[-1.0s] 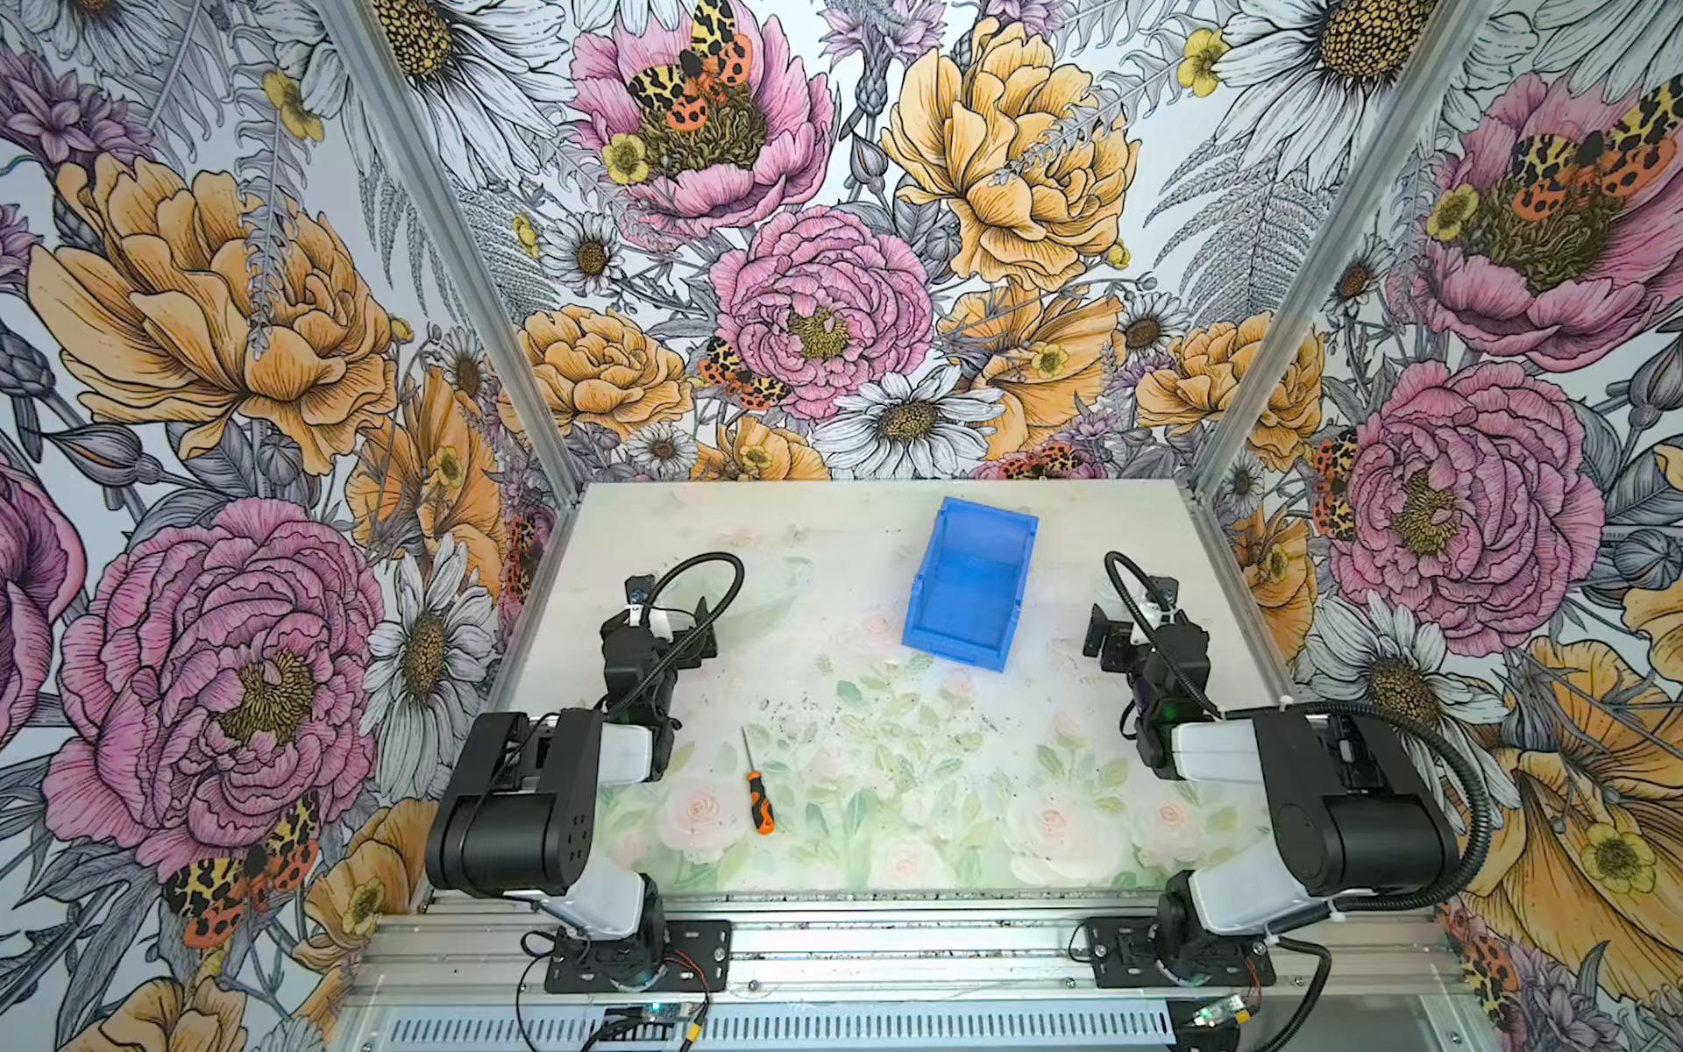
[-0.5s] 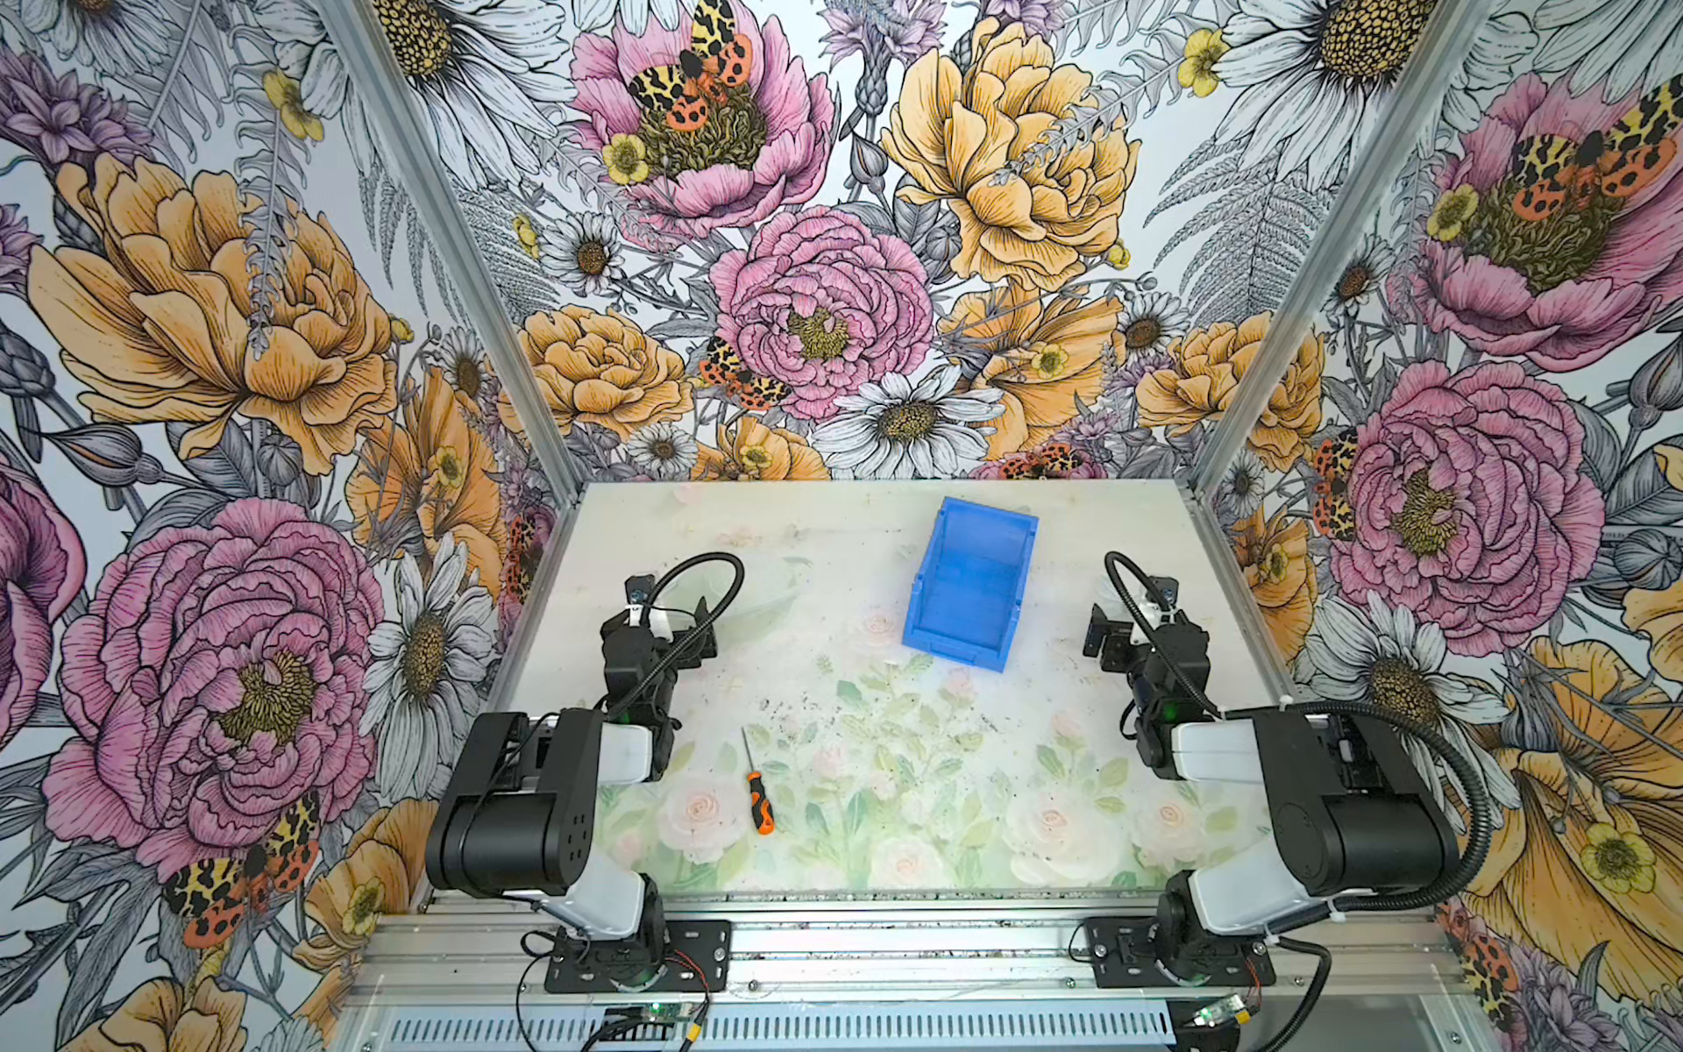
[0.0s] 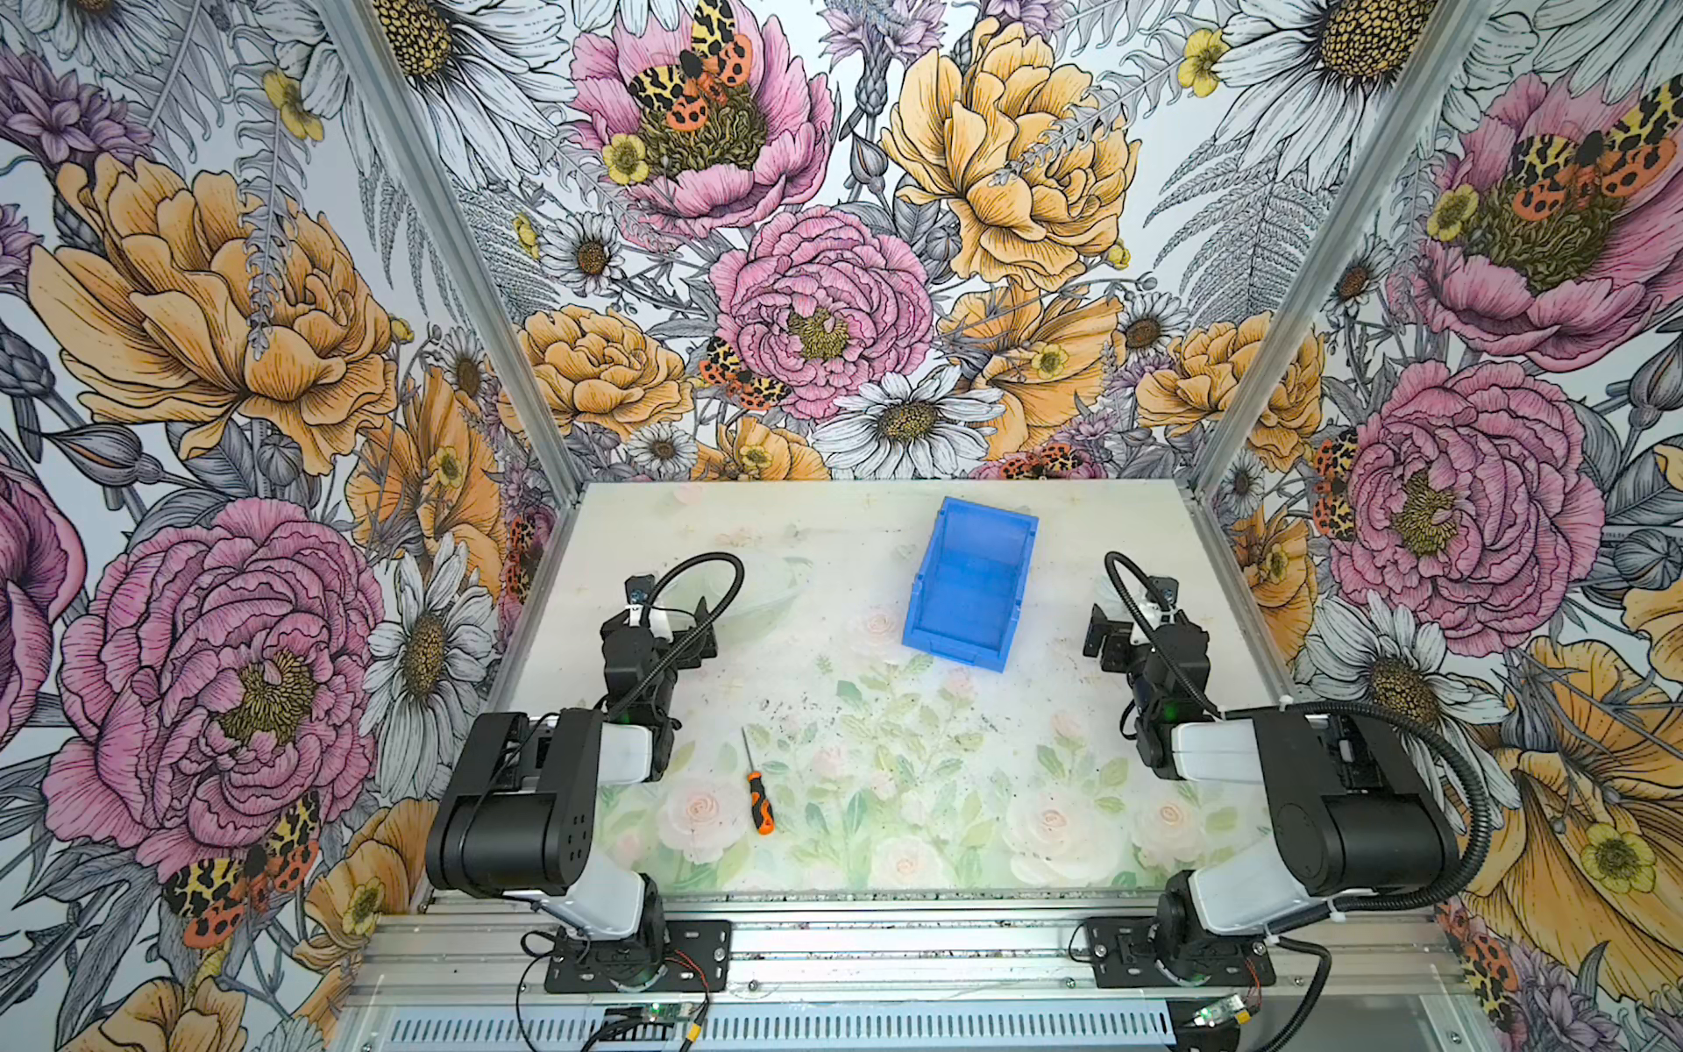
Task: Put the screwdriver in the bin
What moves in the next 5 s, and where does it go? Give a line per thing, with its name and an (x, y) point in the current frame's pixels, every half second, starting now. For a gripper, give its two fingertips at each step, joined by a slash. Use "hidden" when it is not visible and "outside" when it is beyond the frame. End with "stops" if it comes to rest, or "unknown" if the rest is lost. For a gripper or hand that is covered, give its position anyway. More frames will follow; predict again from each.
orange and black screwdriver: (757, 789) (757, 789) (757, 789) (757, 789) (757, 789) (757, 789) hidden hidden (844, 702) hidden hidden
left gripper: (623, 623)/(702, 615) (610, 608)/(692, 597) (663, 608)/(739, 610) (713, 664)/(782, 661) (726, 752)/(794, 752) (734, 792)/(794, 786) (744, 805)/(792, 800) (755, 805)/(773, 802) (824, 726)/(843, 728) (898, 623)/(914, 628) (944, 585)/(960, 591)
right gripper: (1086, 652)/(1097, 608) (1099, 639)/(1112, 592) (1078, 608)/(1091, 560) (1005, 648)/(985, 598) (981, 699)/(936, 654) (976, 729)/(928, 686) (973, 734)/(926, 692) (973, 734)/(926, 692) (1010, 713)/(974, 668) (1030, 704)/(1000, 657) (1038, 709)/(1011, 661)

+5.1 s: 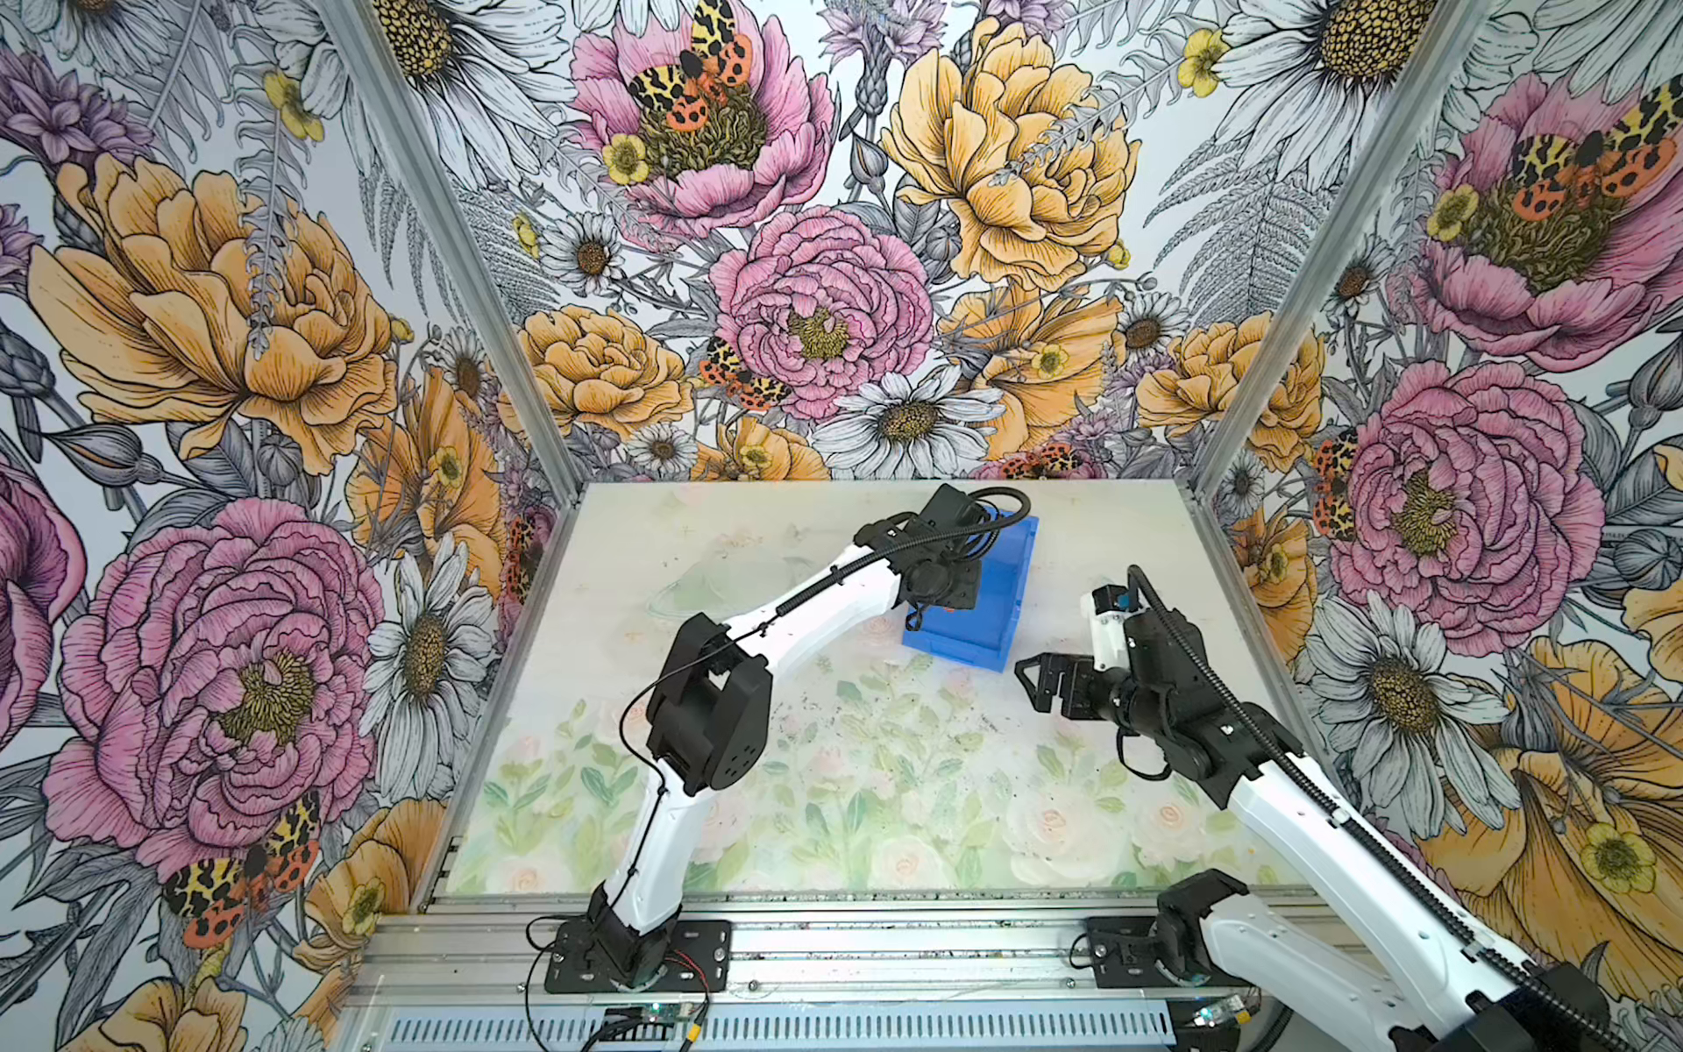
left gripper: (952, 581)/(968, 586) (958, 593)/(974, 599) (955, 596)/(979, 606) (944, 592)/(989, 610) (939, 595)/(988, 613) (885, 628)/(935, 648) (748, 668)/(821, 676) (598, 697)/(700, 682) (602, 663)/(692, 646) (617, 630)/(696, 620) (620, 623)/(698, 614)
right gripper: (1039, 710)/(1012, 663) (1040, 714)/(1014, 669) (1046, 715)/(1022, 669) (1052, 713)/(1026, 665) (1058, 713)/(1032, 663) (1063, 713)/(1037, 663) (1084, 721)/(1075, 670) (1112, 730)/(1127, 676) (1104, 700)/(1120, 648) (1092, 664)/(1102, 619) (1088, 654)/(1098, 606)

